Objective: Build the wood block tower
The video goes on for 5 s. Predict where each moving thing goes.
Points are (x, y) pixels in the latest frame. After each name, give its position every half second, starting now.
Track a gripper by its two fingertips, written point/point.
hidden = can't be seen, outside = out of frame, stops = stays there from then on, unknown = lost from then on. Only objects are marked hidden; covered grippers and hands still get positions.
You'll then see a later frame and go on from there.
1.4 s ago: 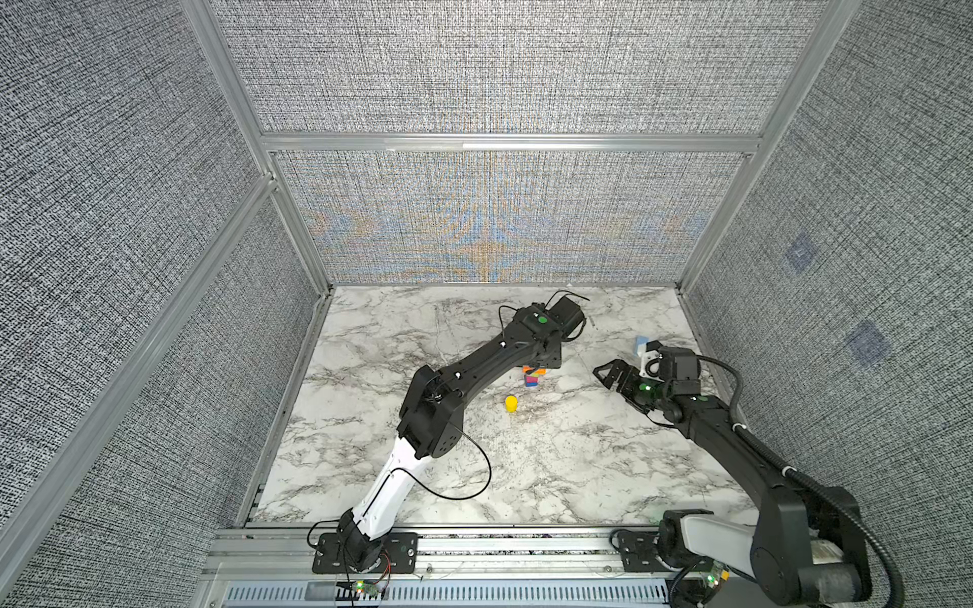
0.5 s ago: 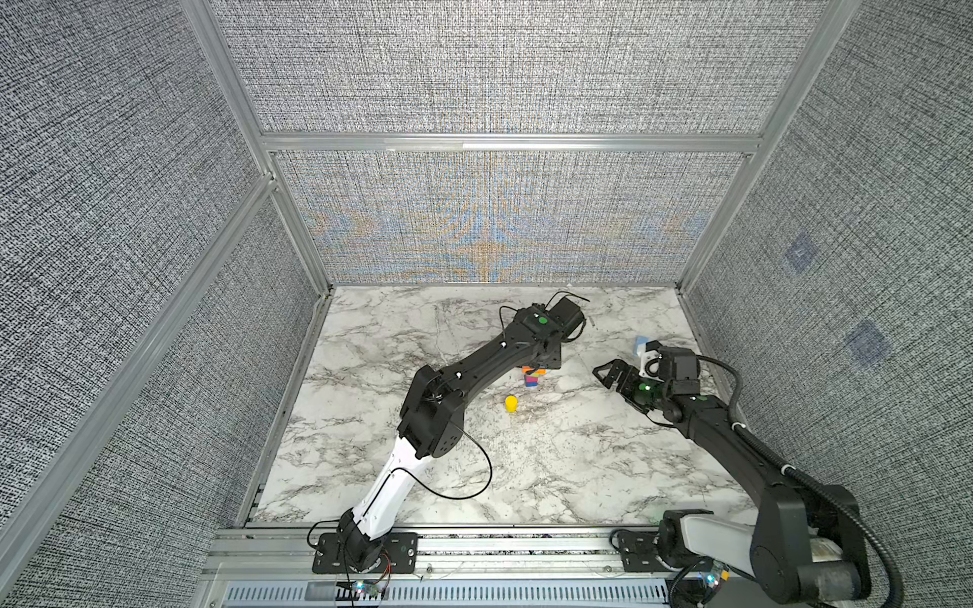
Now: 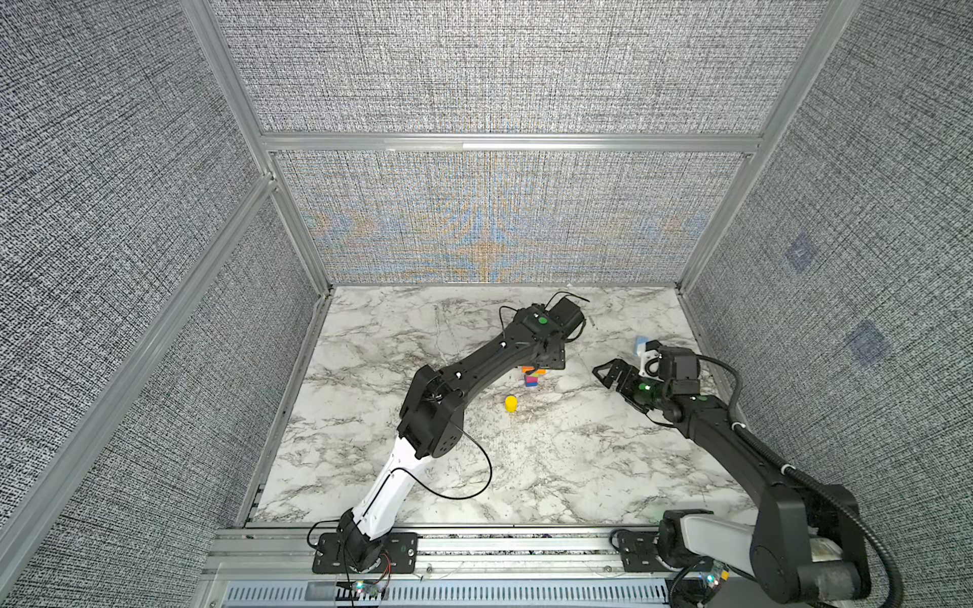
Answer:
robot's left gripper: (518, 359)/(551, 360) (500, 344)/(540, 345) (456, 344)/(495, 340) (444, 353)/(480, 346) (440, 355)/(474, 347) (442, 357)/(476, 348) (443, 359)/(477, 350) (444, 360)/(478, 350) stops
robot's right gripper: (594, 370)/(618, 388) (605, 366)/(629, 383) (628, 346)/(652, 362) (633, 337)/(657, 347) (629, 337)/(657, 346) (625, 330)/(653, 343) (622, 331)/(648, 350) (636, 339)/(657, 349) (627, 355)/(649, 364) (627, 359)/(644, 368) (624, 342)/(638, 361)

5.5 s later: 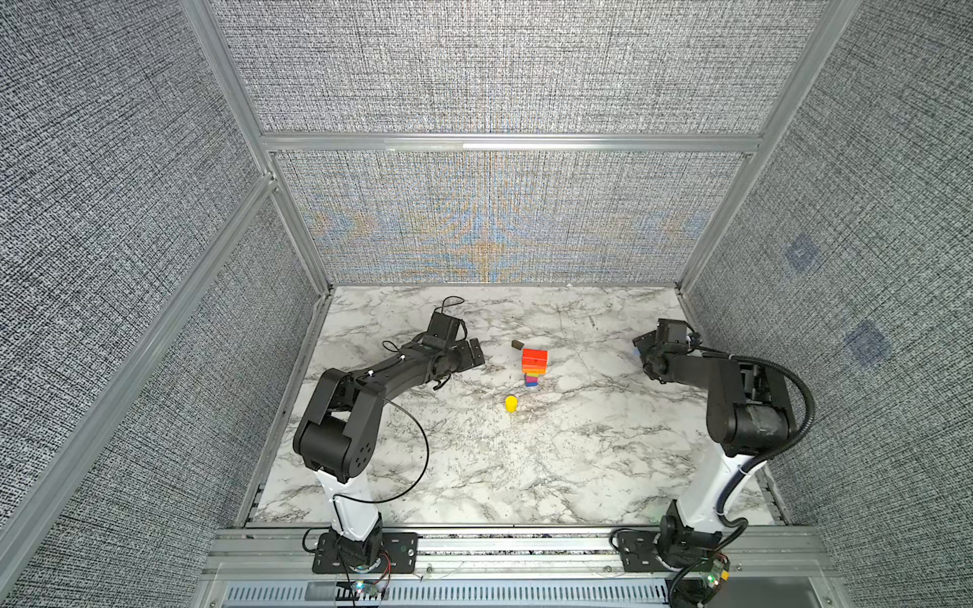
light blue block: (640, 348) (632, 340) (622, 333) (616, 331) (611, 337) (597, 350) (580, 385) (566, 407) stops
robot's left gripper: (450, 366)/(481, 354) (450, 368)/(481, 356) (451, 368)/(482, 356) (452, 367)/(482, 355) (453, 367)/(482, 355) (449, 365)/(479, 352) (440, 378)/(471, 365) (436, 387)/(468, 374) stops
robot's right gripper: (641, 340)/(651, 363) (630, 327)/(637, 345) (616, 320)/(627, 337) (611, 330)/(621, 337) (613, 335)/(617, 338) (592, 344)/(599, 346) (581, 380)/(589, 380) (560, 411)/(568, 409) (563, 414)/(582, 410) (586, 412)/(605, 409) (571, 402)/(603, 405)

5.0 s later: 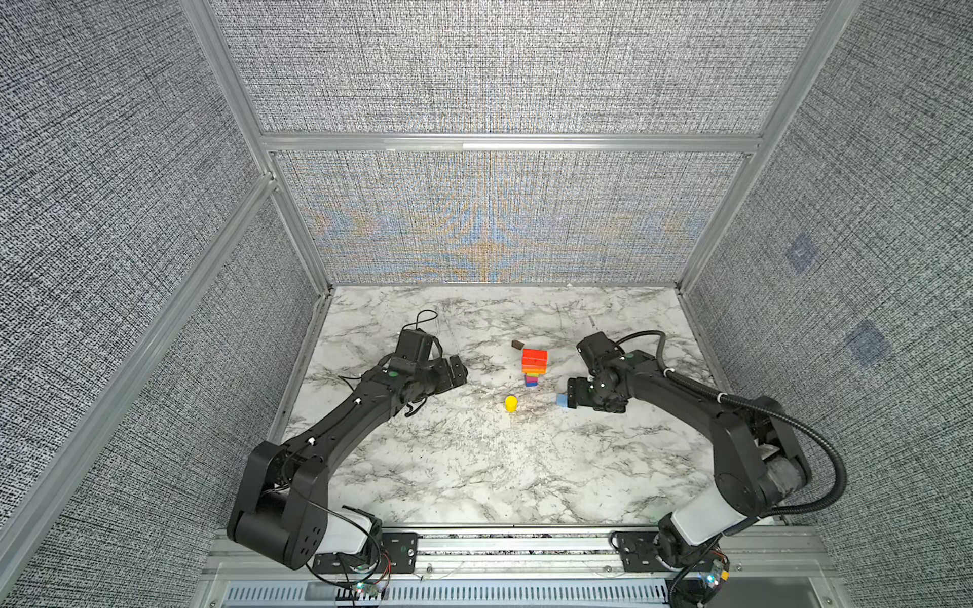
light blue block: (569, 400) (569, 401) (570, 401) (572, 398) (575, 392) (578, 368) (563, 356) (549, 352) (539, 351) stops
robot's right gripper: (571, 402)/(603, 405) (560, 396)/(592, 401) (556, 398)/(584, 402) (559, 399)/(579, 400) (563, 389)/(584, 390) (564, 365)/(586, 366) (551, 352)/(574, 352) (536, 344)/(558, 344) (526, 344)/(547, 344) stops

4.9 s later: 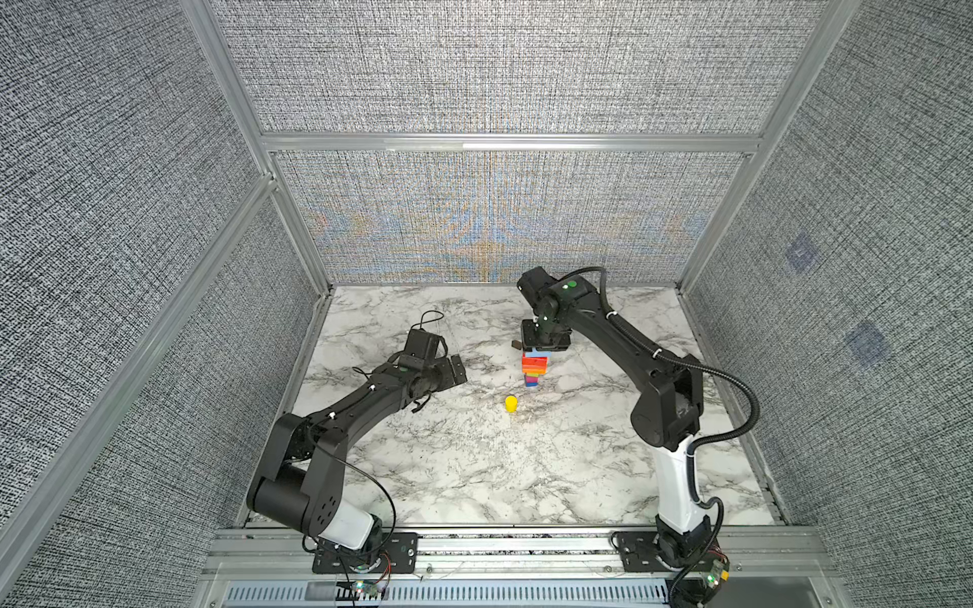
robot's left gripper: (431, 383)/(464, 371) (432, 383)/(465, 371) (433, 384)/(466, 372) (434, 384)/(467, 372) (437, 381)/(468, 371) (451, 386)/(486, 382) (474, 391)/(507, 393) (492, 395)/(520, 399) (501, 401)/(523, 404) stops
robot's right gripper: (528, 348)/(549, 347) (526, 349)/(547, 349) (525, 349)/(547, 349) (523, 349)/(550, 349) (530, 344)/(561, 343) (558, 355)/(597, 356) (593, 368)/(632, 375) stops

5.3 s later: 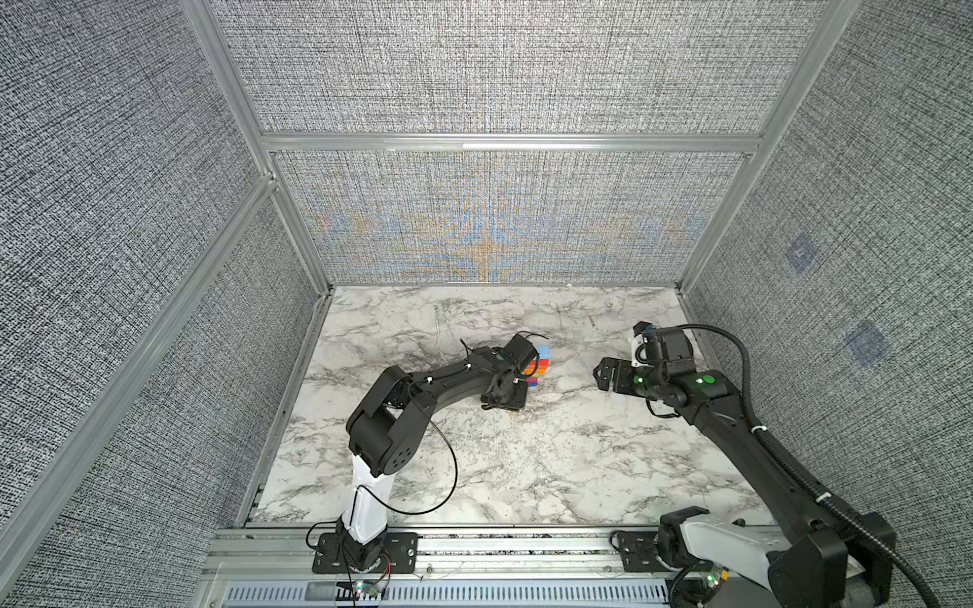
robot's left gripper: (506, 403)/(517, 405) (506, 388)/(517, 391) (516, 355)/(529, 359) (525, 343)/(536, 348) (532, 342)/(543, 348) (533, 345)/(544, 350) (532, 345)/(543, 351) (531, 344)/(541, 350) (531, 344)/(543, 351) (526, 341)/(548, 353) (503, 318)/(539, 334)

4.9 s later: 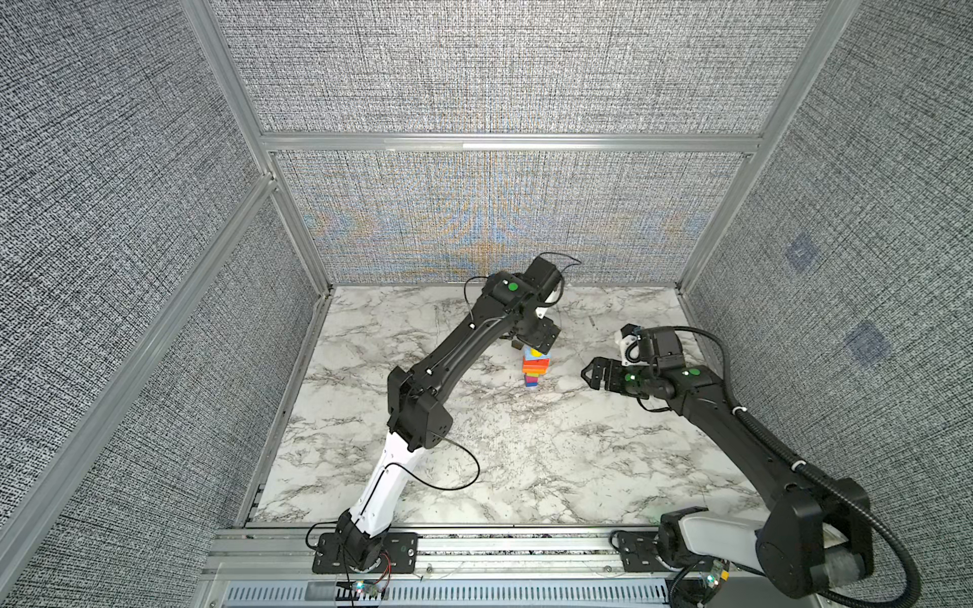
robot's left gripper: (515, 327)/(547, 344) (476, 316)/(510, 324) (487, 325)/(517, 328) (497, 333)/(524, 336) (498, 338)/(522, 339) (494, 339)/(509, 339) (484, 336)/(504, 336) (495, 337)/(519, 335) (496, 342)/(520, 342) (496, 344)/(511, 343) (490, 343)/(498, 343)

